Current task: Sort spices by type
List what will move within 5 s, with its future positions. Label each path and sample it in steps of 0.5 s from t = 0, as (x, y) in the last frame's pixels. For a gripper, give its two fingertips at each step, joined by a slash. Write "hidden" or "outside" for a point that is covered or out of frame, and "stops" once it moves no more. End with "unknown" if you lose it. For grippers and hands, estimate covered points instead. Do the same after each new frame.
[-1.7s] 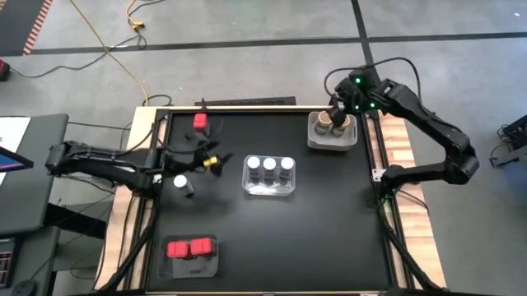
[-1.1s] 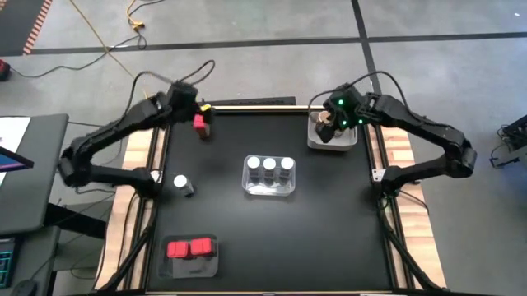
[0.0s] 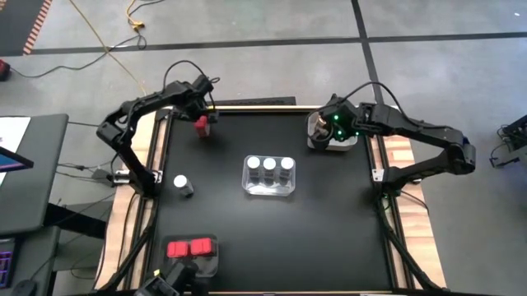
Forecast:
red-lidded spice container: (202, 127) (202, 126) (211, 127) (222, 129) (220, 164) (206, 218) (195, 255) (194, 267) stops
robot's left gripper: (194, 120)/(210, 122) (197, 120)/(207, 121) (196, 120)/(206, 124) (211, 112)/(220, 119) (220, 156)/(223, 168) (198, 206)/(202, 218) (189, 257)/(188, 272) (186, 262)/(186, 278) (185, 261)/(184, 277) (185, 262)/(184, 277) (185, 269)/(184, 285)
robot's right gripper: (310, 138)/(322, 128) (309, 138)/(322, 129) (321, 158)/(332, 144) (319, 169)/(328, 154) (321, 182)/(327, 165) (322, 188)/(327, 170) stops

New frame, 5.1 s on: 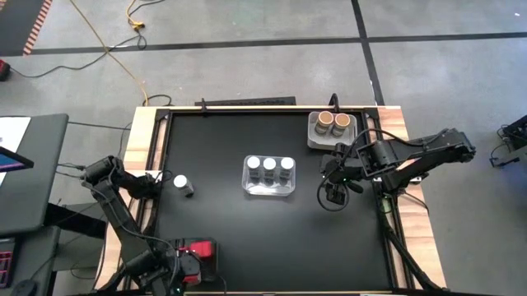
robot's left gripper: (185, 270)/(184, 286) (186, 264)/(184, 280) (189, 265)/(188, 281) (185, 257)/(184, 273) (187, 261)/(185, 276) (188, 262)/(187, 277) (189, 260)/(188, 275) (190, 259)/(188, 276) (187, 259)/(186, 279) (176, 265)/(177, 286) (173, 268)/(174, 288)

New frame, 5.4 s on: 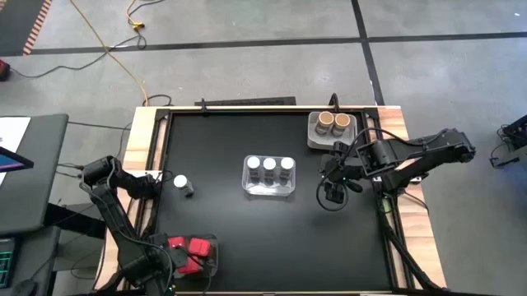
robot's left gripper: (167, 258)/(168, 278) (169, 259)/(171, 279) (189, 217)/(197, 231) (206, 156)/(221, 164) (203, 155)/(216, 167) (203, 153)/(217, 164) (200, 163)/(217, 163) (192, 172)/(209, 169) (170, 181)/(186, 175) (173, 186)/(188, 180) (175, 186)/(190, 181)
robot's right gripper: (319, 185)/(323, 166) (313, 186)/(317, 166) (312, 186)/(316, 166) (311, 183)/(316, 165) (308, 174)/(318, 160) (322, 169)/(336, 159) (316, 175)/(323, 162) stops

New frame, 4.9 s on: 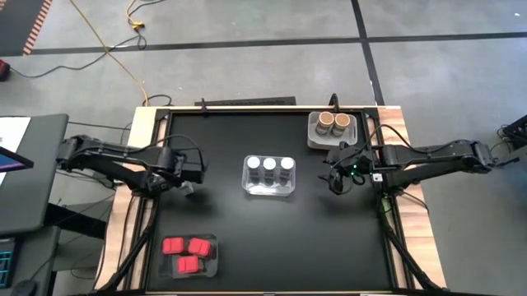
white-capped spice jar: (184, 186) (198, 175) (212, 163) (247, 148) (268, 163) (268, 178) (267, 179) stops
robot's left gripper: (174, 186)/(189, 181) (174, 187)/(188, 185) (192, 178)/(202, 178) (239, 129)/(245, 138) (271, 161)/(271, 172) (266, 180)/(265, 191) (266, 180)/(264, 190) (266, 173)/(264, 183) (265, 177)/(262, 187) (266, 176)/(263, 187) (269, 175)/(267, 186)

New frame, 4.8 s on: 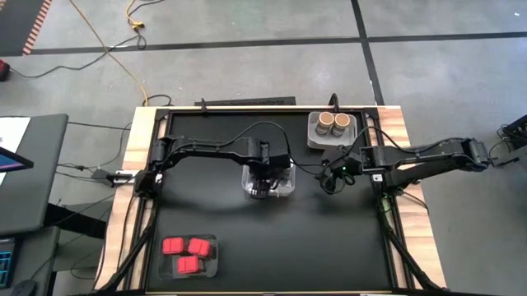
robot's left gripper: (269, 176)/(267, 187) (269, 175)/(267, 186) (269, 173)/(267, 188) (268, 166)/(266, 183) (256, 150)/(255, 169) (240, 163)/(238, 181) (217, 162)/(217, 179) (204, 164)/(202, 182) (207, 172)/(204, 189) stops
robot's right gripper: (314, 178)/(321, 164) (314, 177)/(321, 165) (314, 177)/(321, 165) (314, 177)/(321, 165) (314, 177)/(321, 165) (314, 177)/(321, 165) (313, 177)/(321, 164) (311, 176)/(318, 164) (310, 181)/(316, 167) (318, 187)/(321, 170) (331, 182)/(329, 165)

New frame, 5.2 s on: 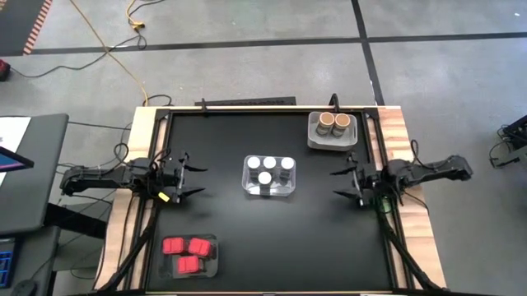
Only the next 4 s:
robot's right gripper: (334, 190)/(330, 172) (334, 194)/(330, 176) (327, 188)/(325, 170) stops

